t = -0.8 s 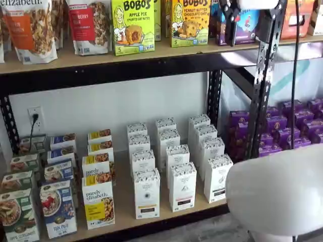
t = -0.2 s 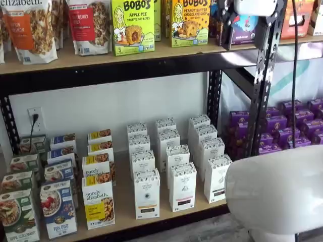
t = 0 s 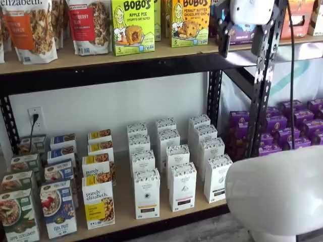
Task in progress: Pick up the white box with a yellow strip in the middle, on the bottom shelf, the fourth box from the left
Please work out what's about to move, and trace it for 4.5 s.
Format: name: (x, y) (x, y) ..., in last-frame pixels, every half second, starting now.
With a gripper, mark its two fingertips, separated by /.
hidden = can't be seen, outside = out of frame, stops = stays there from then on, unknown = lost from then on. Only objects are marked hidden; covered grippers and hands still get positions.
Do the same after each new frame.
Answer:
gripper: (224, 52)/(254, 52) (213, 73)/(242, 70) (199, 91)/(226, 89) (185, 103)/(211, 100) (179, 117)/(204, 112) (173, 129)/(196, 125) (167, 146)/(189, 142) (162, 155)/(183, 150) (155, 164)/(176, 159) (151, 165)/(171, 160)

